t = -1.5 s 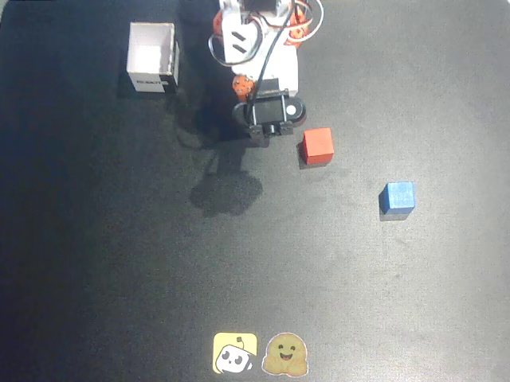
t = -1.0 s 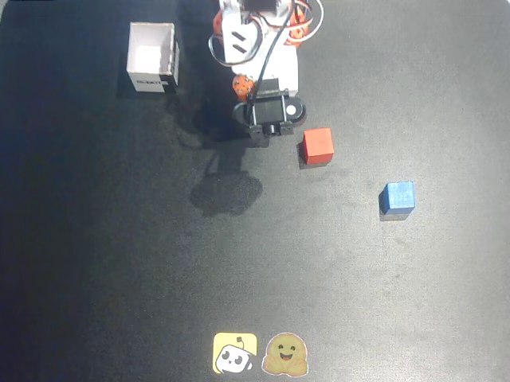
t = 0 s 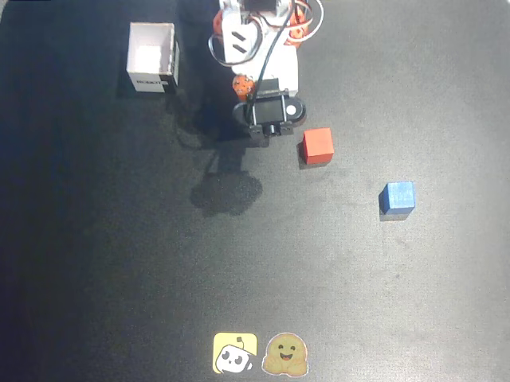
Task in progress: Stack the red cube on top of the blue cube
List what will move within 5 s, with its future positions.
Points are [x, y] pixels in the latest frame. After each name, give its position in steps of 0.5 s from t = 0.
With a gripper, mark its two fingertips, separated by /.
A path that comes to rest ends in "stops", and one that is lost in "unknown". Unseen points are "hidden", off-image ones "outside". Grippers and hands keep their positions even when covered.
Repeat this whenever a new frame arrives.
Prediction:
gripper: [273, 125]/[273, 125] [274, 128]/[273, 128] [274, 134]/[274, 134] [275, 119]/[275, 119] [282, 119]/[282, 119] [319, 133]/[319, 133] [324, 147]/[324, 147] [314, 140]/[314, 141] [308, 117]/[308, 117] [314, 125]/[314, 125] [319, 140]/[319, 140]

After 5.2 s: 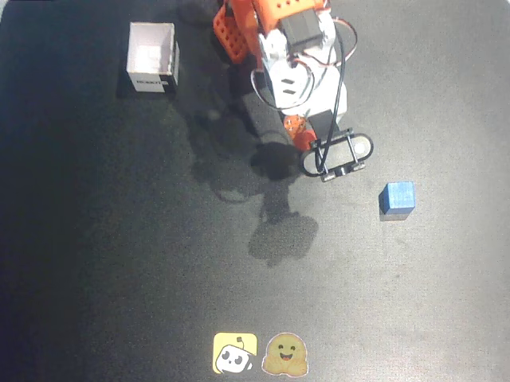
red cube: [318, 146] [318, 146] [318, 146] [318, 146] [322, 138] [336, 129] [363, 130] [389, 131] [401, 142] [400, 165] [404, 179]
gripper: [320, 142]/[313, 144] [331, 142]/[311, 146] [326, 136]/[304, 140] [332, 136]/[315, 138] [332, 132]/[316, 134] [341, 126]/[325, 128] [371, 129]/[354, 132] [406, 123]/[389, 127] [416, 133]/[400, 137] [415, 159]/[398, 162] [421, 172]/[404, 175]

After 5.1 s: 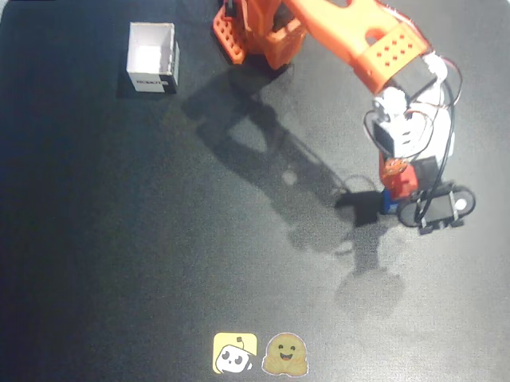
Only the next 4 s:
red cube: [404, 181] [402, 190] [400, 195] stops
gripper: [421, 174]/[403, 177] [419, 183]/[402, 185] [419, 187]/[402, 189] [422, 190]/[394, 193] [429, 191]/[398, 196] [359, 178]/[359, 178] [305, 151]/[304, 151] [283, 137]/[283, 137] [262, 131]/[262, 131]

